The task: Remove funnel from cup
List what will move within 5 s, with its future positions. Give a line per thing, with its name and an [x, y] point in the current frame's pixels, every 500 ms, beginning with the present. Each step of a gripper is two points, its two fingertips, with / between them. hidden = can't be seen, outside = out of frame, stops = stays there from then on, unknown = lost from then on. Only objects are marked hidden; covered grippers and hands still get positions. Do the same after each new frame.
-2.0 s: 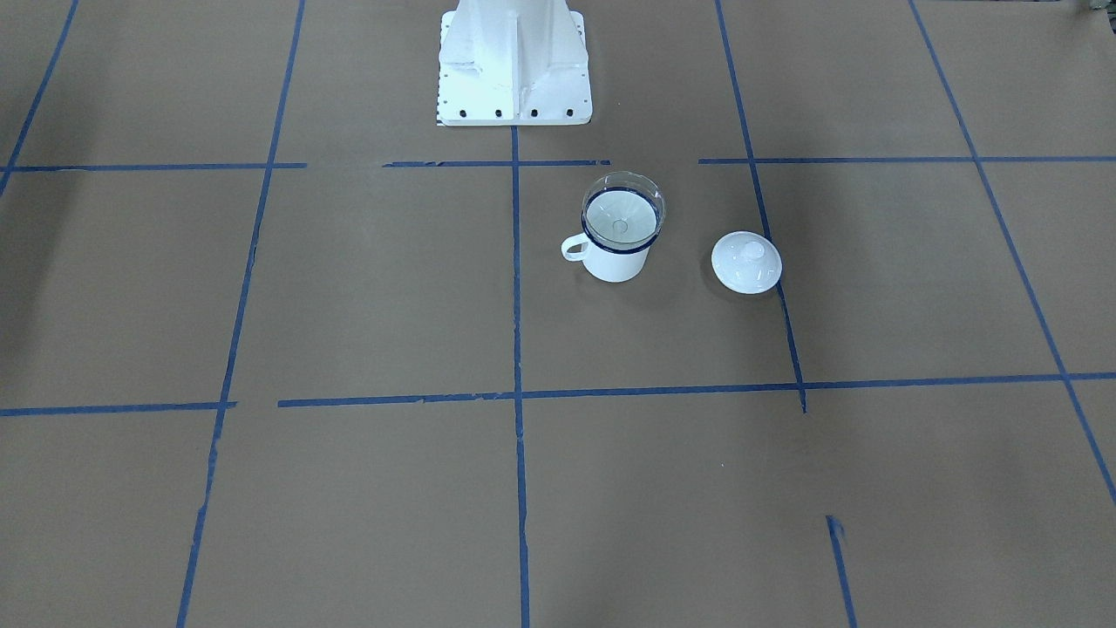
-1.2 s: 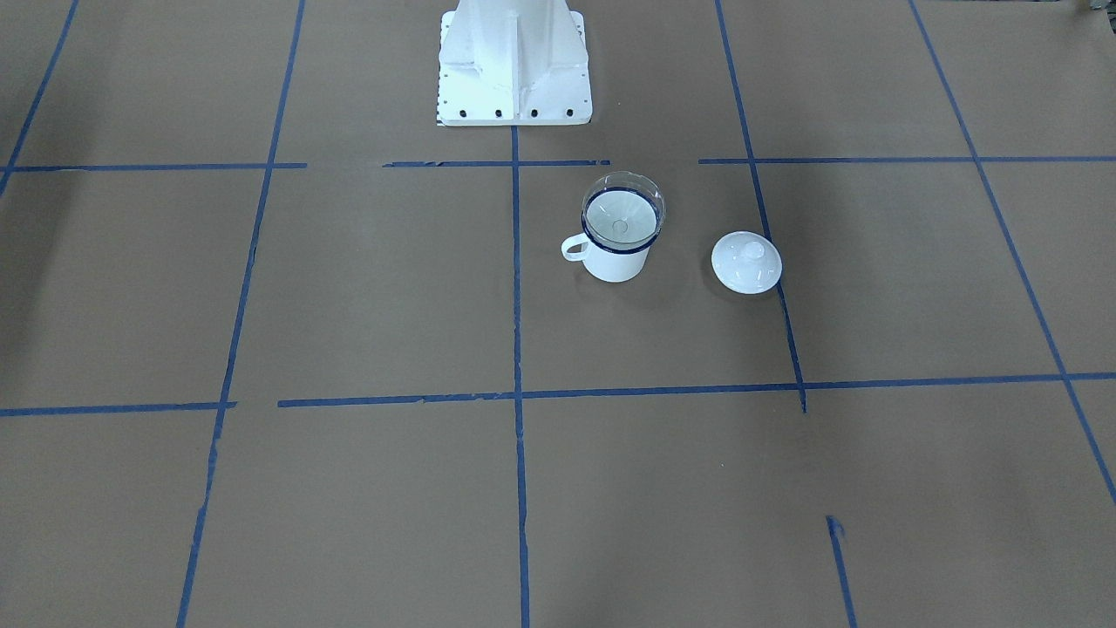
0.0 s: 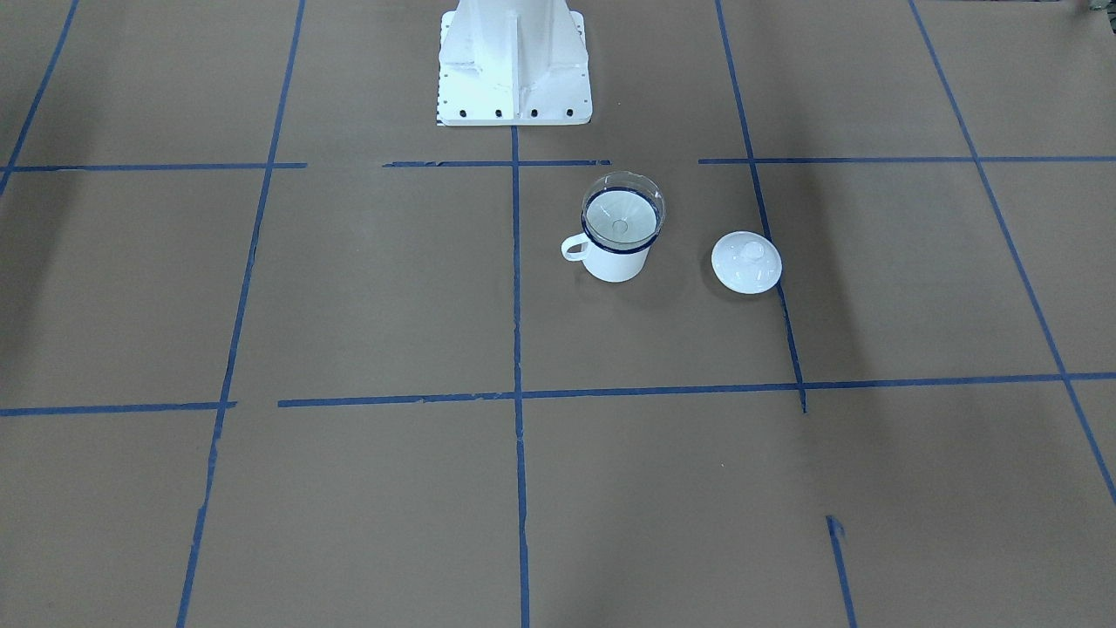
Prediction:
robot's left gripper: outside outside outside outside/[1083, 267] [993, 299]/[942, 309] [881, 303]/[820, 321] [766, 290]/[705, 310] [686, 246]/[635, 278] [645, 218]/[602, 254] [624, 218]/[592, 248] [614, 222]/[587, 248]

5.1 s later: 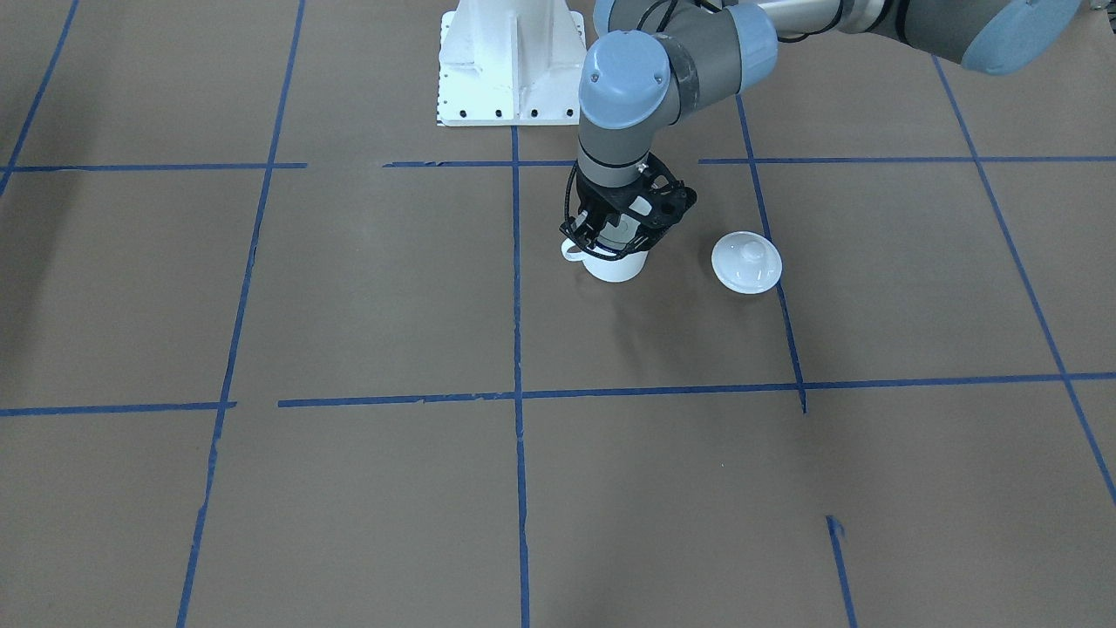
clear funnel: [623, 215] [622, 211] [621, 200] [654, 223] [685, 281] [713, 369] [740, 458] [729, 469] [716, 467] stops
robot's left gripper: [612, 223]/[588, 246] [598, 232]/[596, 234] [588, 209]/[586, 211] [616, 229]/[615, 231] [685, 365]/[684, 367] [743, 459]/[742, 461] [742, 487]/[742, 489] [718, 487]/[717, 488] [705, 483]/[704, 484] [703, 478]/[703, 479] [712, 463]/[705, 476]

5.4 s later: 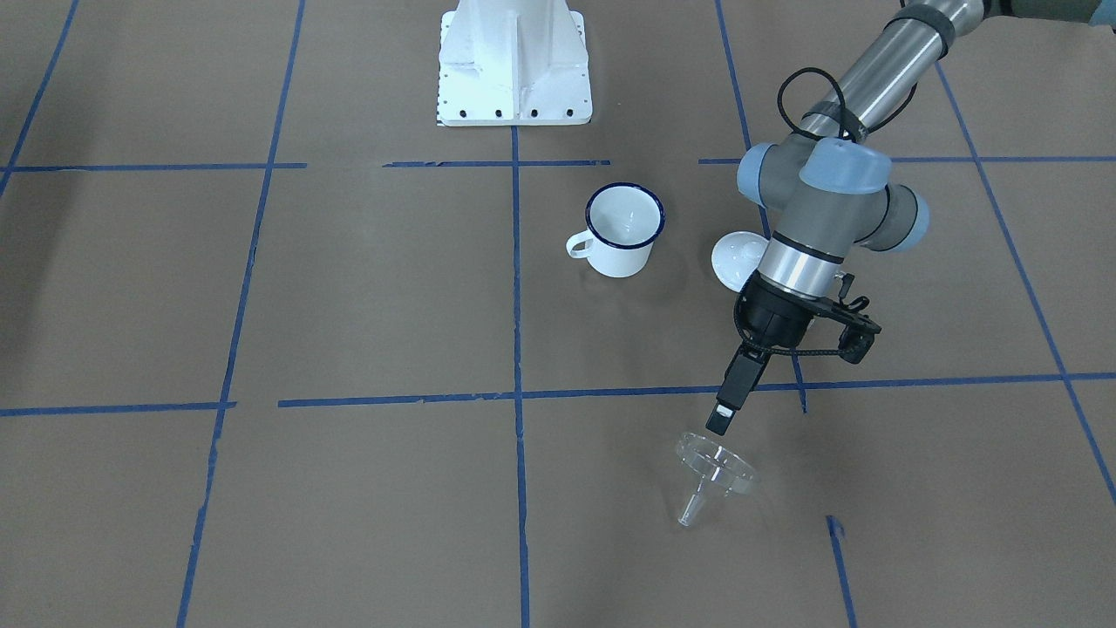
robot's left gripper: [728, 411]/[713, 436] [749, 336]/[730, 364] [792, 267]/[758, 295] [843, 234]/[800, 258] [816, 247]/[771, 271] [781, 253]/[739, 274] [772, 247]/[735, 267] [778, 247]/[746, 263] [778, 245]/[746, 261] [774, 245]/[744, 260] [766, 243]/[740, 256]

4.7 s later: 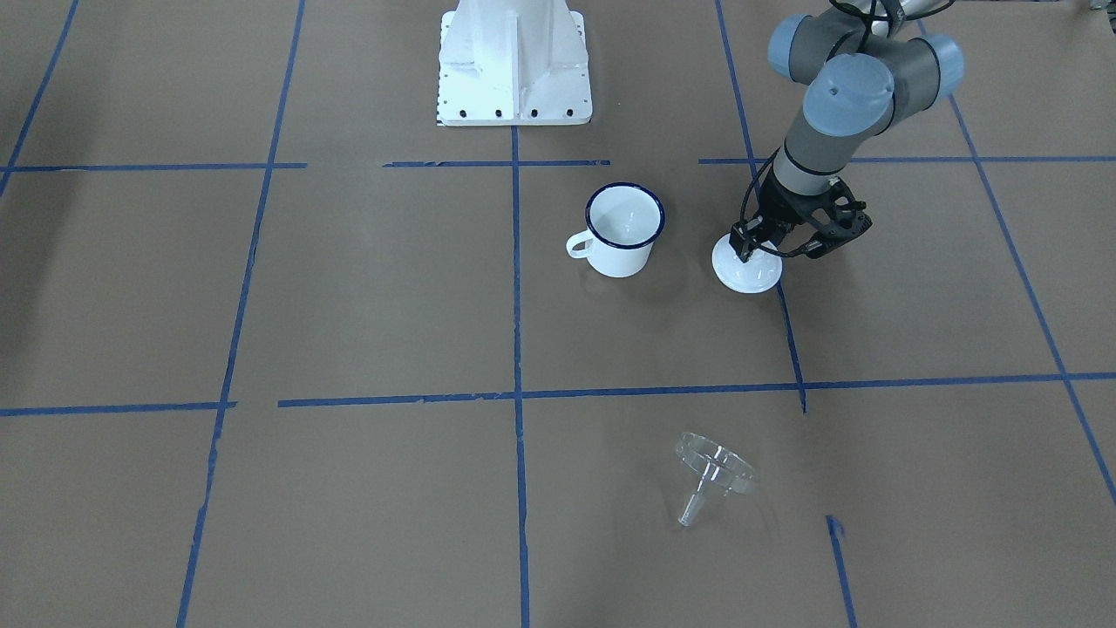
white lid with knob: [746, 262] [731, 246] [716, 230] [700, 216] [665, 212] [631, 208] stops
robot's left gripper: [771, 244]/[742, 259] [762, 243]/[741, 254] [752, 226]/[734, 234] [706, 195]/[687, 206] [645, 193]/[626, 206] [632, 189]/[614, 202] [632, 188]/[614, 201] [634, 191]/[616, 203] [640, 188]/[613, 206] [671, 191]/[625, 221] [829, 244]/[771, 270]

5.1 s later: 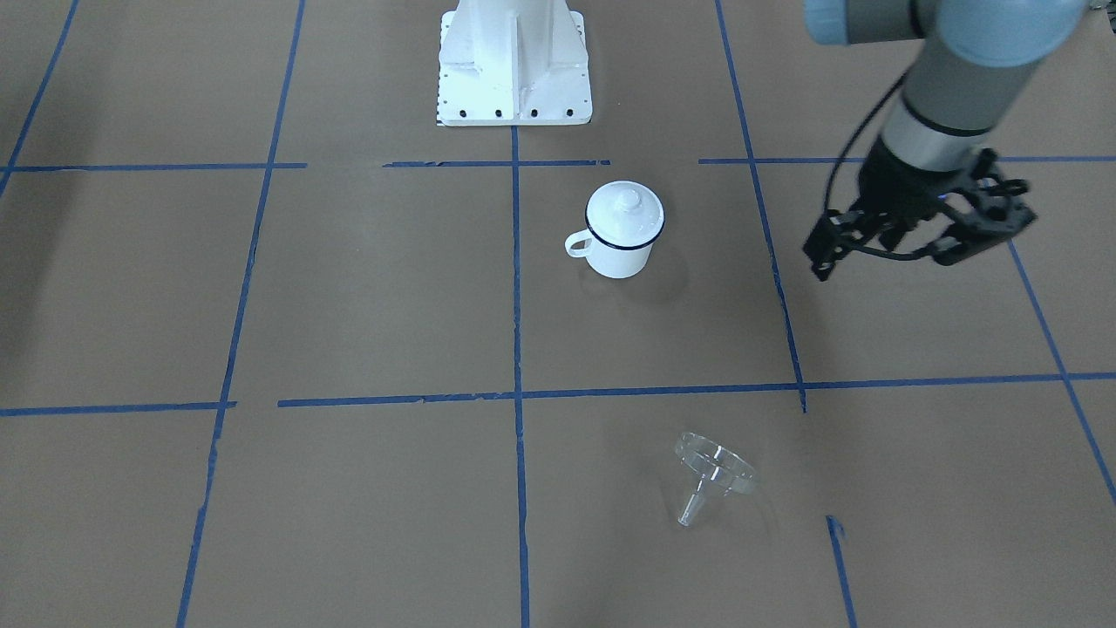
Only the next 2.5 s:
robot's left gripper: [874, 251]/[813, 276] outside/[1071, 304] outside outside outside outside

